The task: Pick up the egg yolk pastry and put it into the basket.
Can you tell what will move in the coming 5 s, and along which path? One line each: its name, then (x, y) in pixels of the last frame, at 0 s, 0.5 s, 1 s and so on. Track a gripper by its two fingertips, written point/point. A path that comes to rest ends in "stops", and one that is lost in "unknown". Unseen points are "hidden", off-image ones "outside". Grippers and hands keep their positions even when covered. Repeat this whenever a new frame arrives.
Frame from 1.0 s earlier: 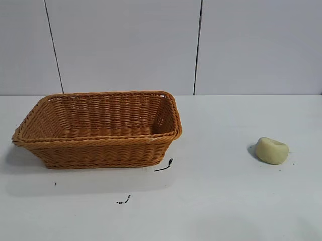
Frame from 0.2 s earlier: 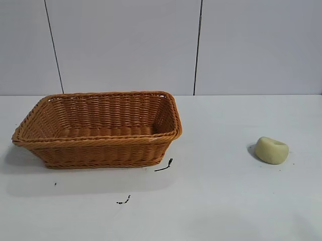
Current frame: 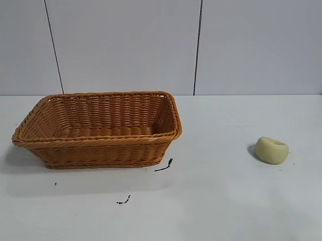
pale yellow egg yolk pastry: (272, 150) (272, 150) (272, 150) (272, 150) (272, 150) (273, 149) (273, 148) (264, 131) (219, 90) (174, 49) (129, 94)
robot's right gripper: outside outside (275, 90)/(304, 89) (255, 138)/(279, 137) (253, 144)/(277, 143) (263, 147)/(271, 147) (264, 147)/(270, 147) (263, 122)/(266, 122) (258, 41)/(261, 41) (174, 39)/(177, 39) (115, 95)/(118, 94)

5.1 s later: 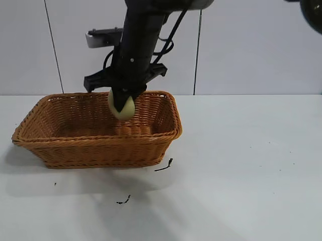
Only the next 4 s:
pale yellow egg yolk pastry: (121, 103) (121, 122) (122, 127) stops
robot's right gripper: (114, 104)/(117, 104) (105, 115)/(121, 111) (104, 59)/(130, 57) (215, 50)/(238, 50) (252, 44)/(276, 46) (302, 16)/outside outside outside outside

